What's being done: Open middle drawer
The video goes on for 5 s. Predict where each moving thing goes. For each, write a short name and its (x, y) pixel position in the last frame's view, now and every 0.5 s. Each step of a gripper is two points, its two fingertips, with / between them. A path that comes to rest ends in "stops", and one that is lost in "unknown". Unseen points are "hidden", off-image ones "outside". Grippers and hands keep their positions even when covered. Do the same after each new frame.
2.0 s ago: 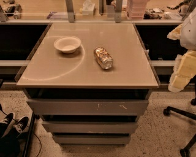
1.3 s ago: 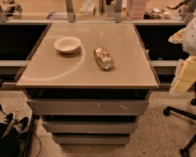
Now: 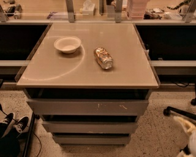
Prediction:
robot gripper: (174, 117)/(170, 156) (172, 126)/(167, 156) (169, 135)/(164, 156) (156, 132)/(150, 156) (142, 130)/(136, 156) (131, 127)/(125, 156) (127, 124)/(120, 156) (129, 124)/(119, 156) (126, 123)/(114, 155) (120, 115)/(108, 144) (117, 113)/(106, 140)

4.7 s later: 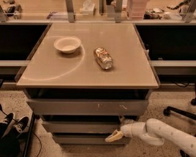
gray drawer: (90, 124) (90, 124) (90, 124) (90, 125) (89, 126) (89, 127) (89, 127) (89, 128) (89, 129) (88, 131) (88, 132)
robot gripper: (118, 113)/(106, 140) (116, 114)/(106, 140) (114, 115)/(105, 140) (111, 118)/(105, 137) (109, 124)/(107, 132) (108, 126)/(107, 133) (108, 127)/(107, 133) (108, 128)/(106, 134) (108, 132)/(107, 138) (109, 135)/(107, 141) (109, 136)/(107, 143)

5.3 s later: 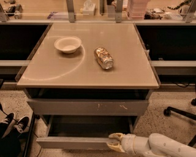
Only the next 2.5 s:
gray drawer: (89, 132) (88, 135) (88, 138) stops
robot gripper: (109, 136)/(107, 144) (110, 141)/(107, 149) (111, 146)/(108, 154) (110, 147)/(108, 155) (114, 141)/(109, 156) (119, 136)/(110, 156)

